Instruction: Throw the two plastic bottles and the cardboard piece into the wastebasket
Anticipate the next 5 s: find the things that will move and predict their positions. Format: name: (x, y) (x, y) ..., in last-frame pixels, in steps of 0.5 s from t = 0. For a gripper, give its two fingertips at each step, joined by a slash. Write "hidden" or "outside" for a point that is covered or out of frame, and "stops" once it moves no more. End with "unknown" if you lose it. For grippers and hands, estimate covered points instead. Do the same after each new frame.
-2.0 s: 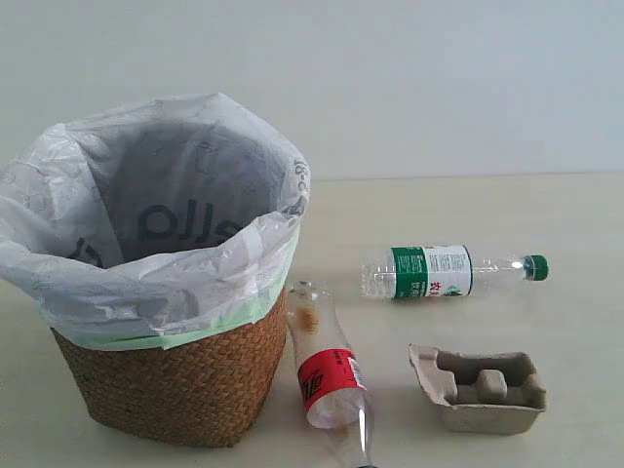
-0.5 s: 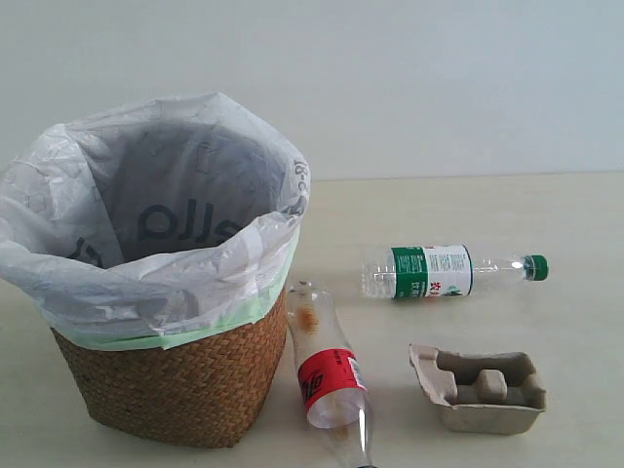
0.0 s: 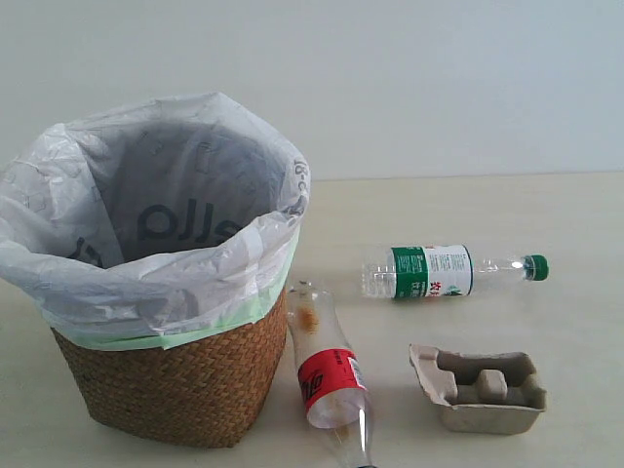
cardboard egg carton piece: (479, 390) (479, 390) (479, 390) (479, 390) (479, 390) (479, 390) (479, 390) (479, 390) (479, 390) (471, 390) (471, 245)
robot's right gripper: outside (516, 183)/(517, 183) (507, 299)/(508, 298) (482, 386)/(492, 330) (491, 393)/(494, 337) (473, 386)/(476, 331) (463, 408)/(478, 334) (452, 417)/(472, 347) (457, 449)/(472, 375) (435, 423)/(454, 384) (431, 288)/(458, 263)

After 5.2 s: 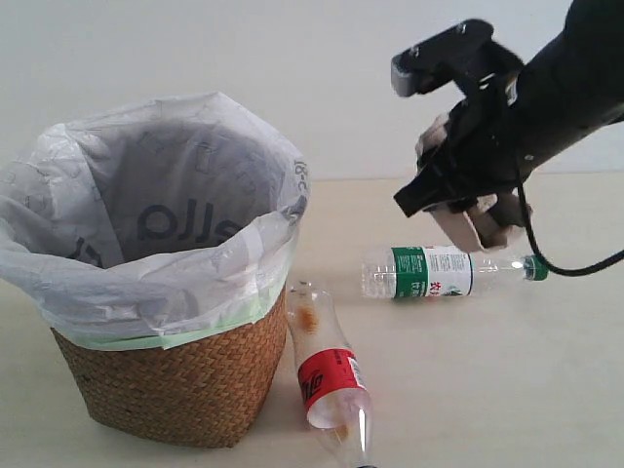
cardboard egg carton piece: (471, 187) (436, 86) (454, 78) (472, 70) (489, 61) (207, 137) hidden hidden hidden hidden hidden
robot's right gripper: (420, 201)/(454, 180) (386, 51)/(430, 49) outside (598, 45)/outside (430, 35)/(474, 31) outside (496, 18)/(581, 7) (488, 187)/(540, 180) (365, 318)/(423, 300) (333, 364)/(387, 340) (305, 374)/(359, 346)

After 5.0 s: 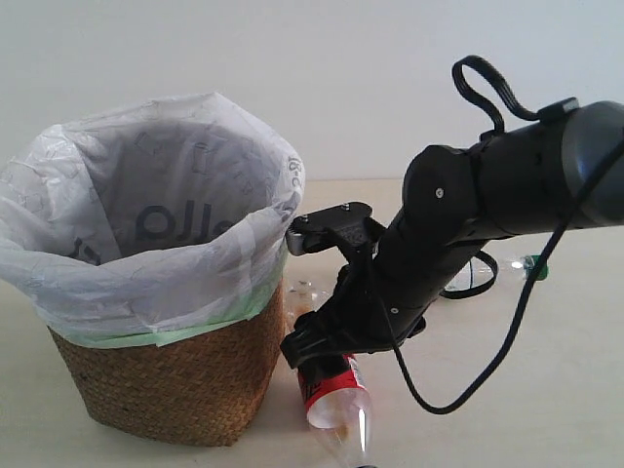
red-label plastic bottle: (331, 376) (331, 376) (365, 367) (400, 359) (454, 181) (454, 104) (456, 74) (464, 46) (470, 24) hidden hidden
robot's right gripper: (305, 374)/(359, 346) (306, 377)/(360, 349) (325, 410)/(368, 387) (382, 407)/(428, 381) (418, 217)/(474, 203) (411, 87)/(471, 76) outside outside outside outside outside

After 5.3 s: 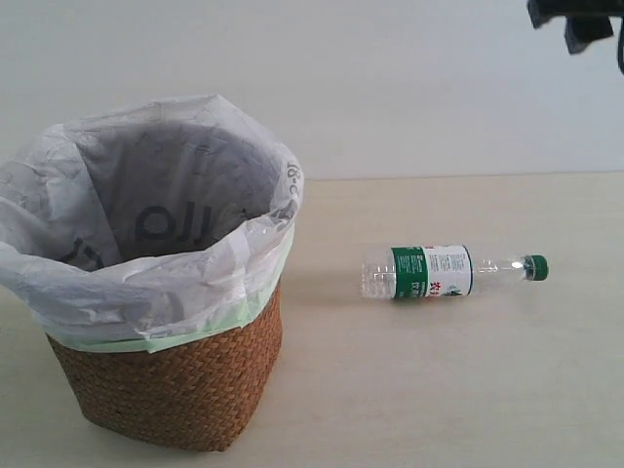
green-label plastic bottle: (449, 271) (449, 271) (449, 271) (449, 271) (445, 277) (443, 272) (461, 182) (462, 136) (369, 37) (424, 28) (393, 105)
robot's right gripper: (575, 41)/outside (518, 229)/(564, 200) (441, 247)/(461, 205) (403, 261)/(418, 218) (394, 303)/(407, 262) (389, 299)/(411, 266) (416, 129)/(462, 107) (440, 105)/(495, 96) outside outside outside

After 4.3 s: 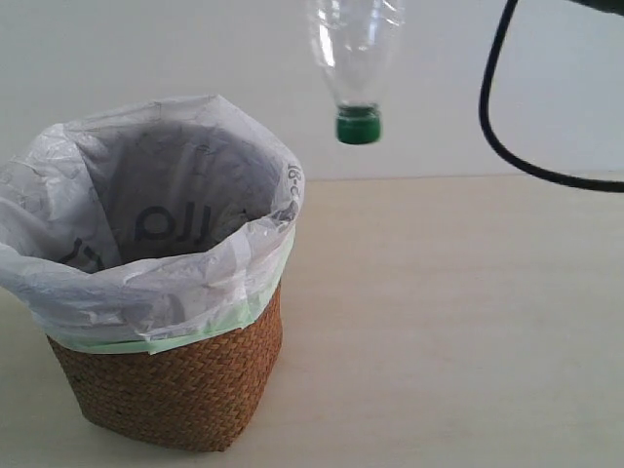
green-label plastic bottle: (357, 24) (524, 34) (196, 212) (127, 250) (121, 252) (116, 255) stops
robot's right gripper: outside outside outside (514, 17)/(553, 20) (546, 134)/(546, 134) (576, 177)/(576, 177) outside outside outside outside outside

